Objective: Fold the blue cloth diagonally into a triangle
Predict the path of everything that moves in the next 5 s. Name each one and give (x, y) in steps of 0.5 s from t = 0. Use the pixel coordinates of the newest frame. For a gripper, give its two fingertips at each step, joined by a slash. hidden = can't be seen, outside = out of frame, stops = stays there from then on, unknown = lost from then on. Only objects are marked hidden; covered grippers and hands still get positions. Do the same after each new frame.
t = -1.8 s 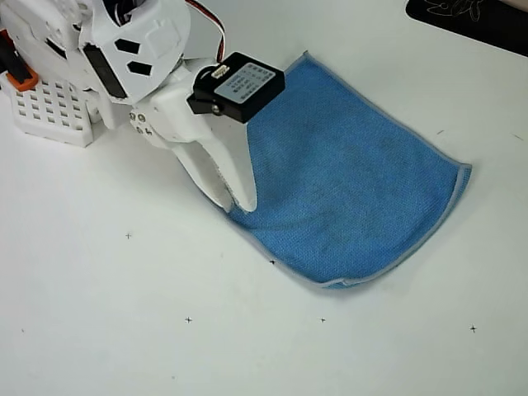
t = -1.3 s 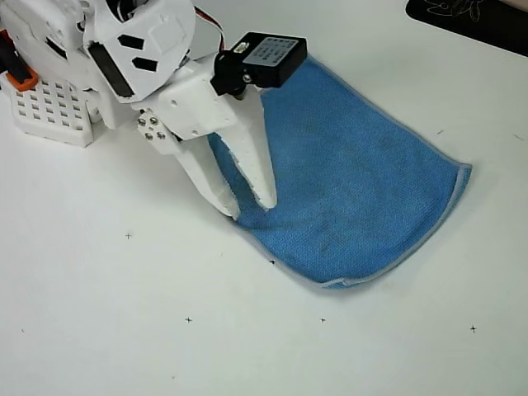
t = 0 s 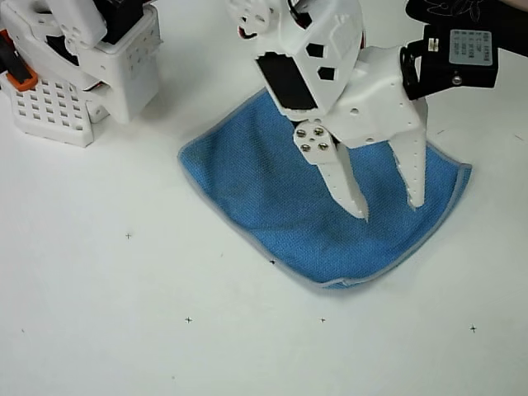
gripper: (420, 209)/(379, 216) (449, 201)/(408, 208) (478, 185)/(437, 194) (494, 176)/(454, 185) (496, 173)/(457, 181) (493, 166)/(459, 171) (475, 172)/(460, 173) (474, 171)/(470, 171) (473, 172)/(473, 172) (451, 181)/(451, 181) (471, 168)/(471, 168)

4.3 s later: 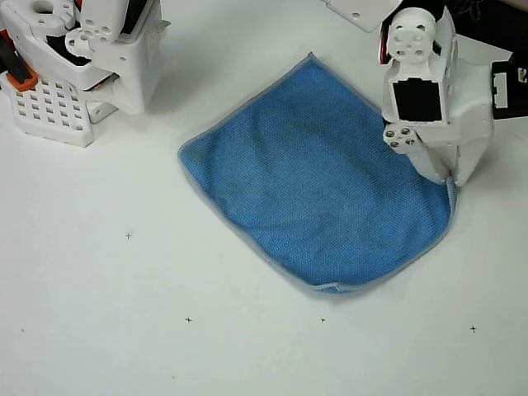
blue cloth: (321, 179) (320, 179) (316, 179) (308, 179) (300, 179) (297, 181) (293, 183) (290, 184) (289, 183) stops
gripper: (460, 181)/(460, 181) (469, 171)/(469, 171) (460, 163)/(460, 163) (433, 149)/(433, 149) (393, 142)/(393, 142) (352, 145)/(352, 145) (320, 148)/(320, 148) (299, 152)/(299, 152) (280, 156)/(280, 156) (260, 153)/(260, 153) (250, 161)/(250, 161)

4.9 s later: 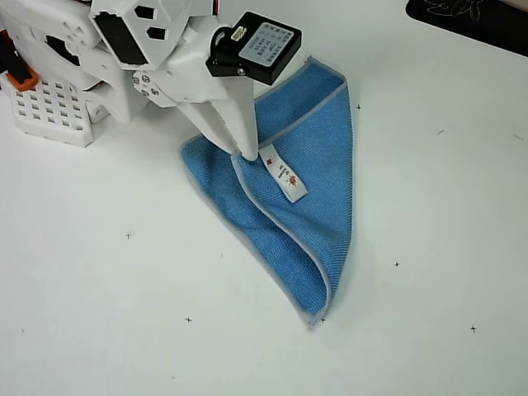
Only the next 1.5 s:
gripper: (251, 159)/(251, 159) (244, 167)/(244, 167) (244, 171)/(220, 164) (245, 173)/(204, 164)

